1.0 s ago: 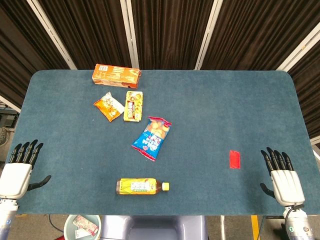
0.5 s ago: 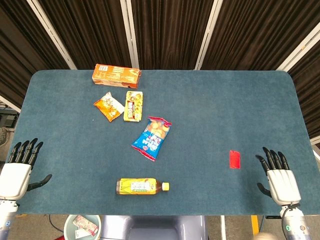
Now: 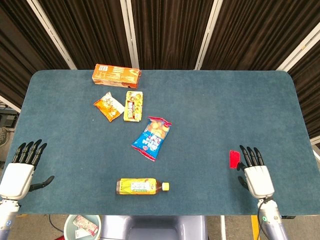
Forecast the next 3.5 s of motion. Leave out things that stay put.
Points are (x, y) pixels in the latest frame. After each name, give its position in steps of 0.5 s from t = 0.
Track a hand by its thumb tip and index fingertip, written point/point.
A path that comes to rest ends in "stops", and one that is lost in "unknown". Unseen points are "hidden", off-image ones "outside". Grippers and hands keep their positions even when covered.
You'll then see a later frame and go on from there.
red tape strip: (234, 160) (234, 160) (234, 160) (234, 160) (234, 159) (234, 158) (235, 154) (235, 149)
left hand: (54, 176)/(46, 143) (56, 176)/(50, 143) (57, 174)/(50, 142) (58, 173)/(52, 141) stops
right hand: (239, 177)/(238, 169) (234, 173)/(233, 167) (235, 170)/(233, 164) (234, 168)/(232, 162) (234, 166)/(233, 162) (235, 164)/(233, 161) (236, 155)/(234, 153) (237, 146)/(235, 144)

